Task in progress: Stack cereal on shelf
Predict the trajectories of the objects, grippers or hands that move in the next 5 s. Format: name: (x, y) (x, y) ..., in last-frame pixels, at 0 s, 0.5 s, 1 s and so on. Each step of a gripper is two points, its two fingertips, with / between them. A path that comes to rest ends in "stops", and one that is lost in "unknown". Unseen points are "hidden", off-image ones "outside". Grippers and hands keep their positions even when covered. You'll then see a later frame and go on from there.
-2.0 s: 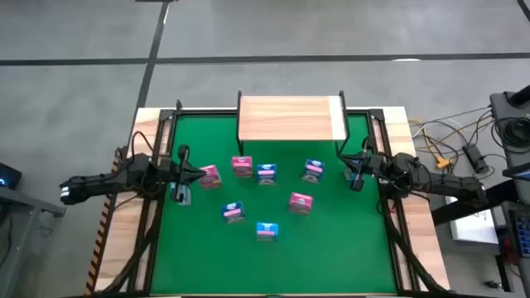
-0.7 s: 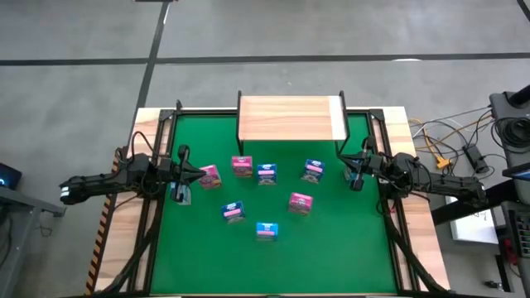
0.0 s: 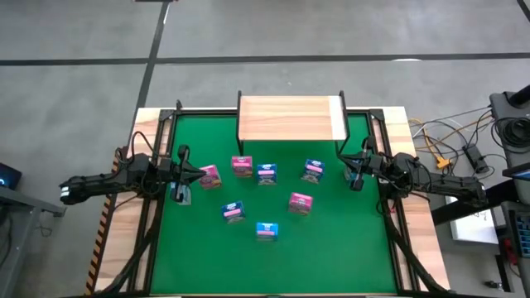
robot's left gripper: (207, 174)/(207, 174) (195, 166)/(195, 166) (166, 154)/(166, 154) (188, 144)/(188, 144) (252, 152)/(252, 152) (267, 169)/(267, 169) (272, 171)/(272, 171) (270, 161)/(271, 172) (269, 159)/(270, 176) (268, 162)/(269, 177) (268, 164)/(269, 178)
robot's right gripper: (334, 159)/(334, 159) (334, 158)/(334, 158) (342, 152)/(342, 152) (339, 142)/(339, 142) stops

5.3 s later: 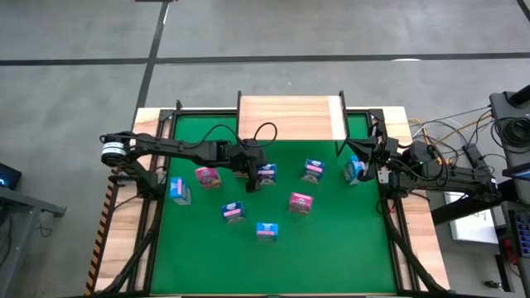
dark blue cereal box: (267, 174) (267, 175) (271, 172) (271, 155) (262, 123) (253, 91) (257, 90) stops
robot's left gripper: (268, 165)/(269, 177) (268, 168)/(269, 176) (274, 168)/(274, 176) (277, 141)/(275, 149) (258, 95)/(259, 103) (252, 83)/(253, 91) (256, 83)/(257, 90) (260, 84)/(261, 91) (262, 84)/(263, 92) (261, 79)/(263, 90) (261, 96)/(260, 107)

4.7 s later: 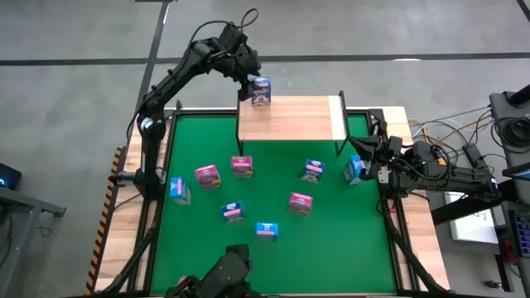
robot's left gripper: (260, 77)/(262, 89) (257, 109)/(255, 120) (252, 109)/(251, 119) (272, 73)/(274, 85) (270, 76)/(271, 79) (264, 84)/(265, 85) (263, 84)/(263, 85) (274, 111)/(274, 111) (277, 143)/(277, 143) (264, 156)/(264, 156) (246, 156)/(246, 156)
robot's right gripper: (339, 141)/(339, 141) (335, 142)/(335, 142) (330, 145)/(330, 145) (330, 146)/(330, 146) (329, 146)/(329, 146) (330, 146)/(330, 146) (330, 146)/(330, 146) (330, 146)/(330, 146) (330, 146)/(330, 146) (319, 149)/(319, 149) (320, 156)/(320, 156)

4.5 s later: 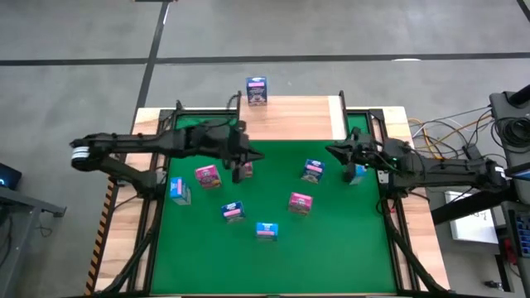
dark blue cereal box: (313, 171) (313, 171) (313, 171) (313, 171) (313, 171) (309, 165) (303, 156) (278, 125) (268, 112) (264, 109) (263, 108)
robot's left gripper: (264, 156)/(264, 156) (246, 156)/(246, 156) stops
robot's right gripper: (319, 149)/(319, 149) (320, 156)/(320, 156) (319, 162)/(320, 158) (315, 173)/(317, 160) (313, 173)/(317, 162) (314, 172)/(316, 164) (308, 155)/(310, 146) (280, 125)/(282, 116) (271, 113)/(272, 104) (268, 110)/(269, 101) (268, 109)/(269, 96)

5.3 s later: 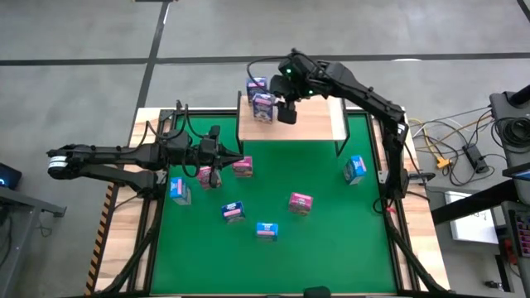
pink cereal box: (208, 176) (208, 176) (208, 176) (208, 176) (208, 176) (208, 176) (208, 176) (208, 176) (208, 176) (214, 174) (241, 162)
robot's left gripper: (244, 157)/(244, 157) (244, 157)/(244, 157) (244, 157)/(244, 157) (244, 157)/(244, 157) (244, 158)/(244, 158) (243, 157)/(243, 157) (212, 166)/(214, 173) (207, 163)/(210, 177) (205, 166)/(208, 180) (206, 169)/(208, 177) (217, 164)/(219, 172)
robot's right gripper: (274, 104)/(276, 92) (273, 103)/(273, 103) (269, 98)/(269, 98) (267, 97)/(267, 97) (280, 112)/(280, 112) (289, 144)/(289, 144) (294, 151)/(294, 151) (296, 156)/(296, 156) (296, 156)/(296, 156) (297, 157)/(297, 157) (304, 156)/(304, 156)

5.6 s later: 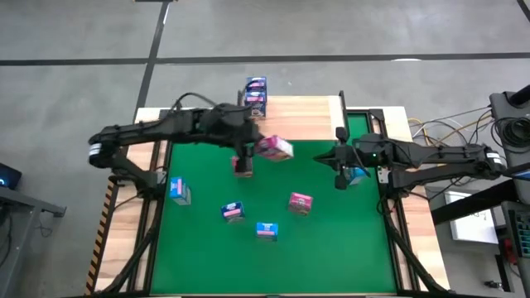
pink cereal box: (274, 148) (287, 125) (288, 119) stops
robot's left gripper: (269, 138)/(269, 147) (286, 116)/(286, 124) (288, 109)/(289, 117) (288, 106)/(290, 118) (279, 116)/(280, 130) (263, 135)/(264, 149) (249, 137)/(251, 150) (244, 137)/(246, 151) stops
robot's right gripper: (313, 159)/(313, 159) (319, 159)/(319, 159) (319, 160)/(319, 160) (318, 160)/(318, 160) (314, 159)/(314, 159) (299, 148)/(299, 148) (287, 120)/(287, 120) (287, 109)/(288, 99) (286, 115)/(285, 99) (285, 115)/(284, 103) (285, 114)/(285, 105)

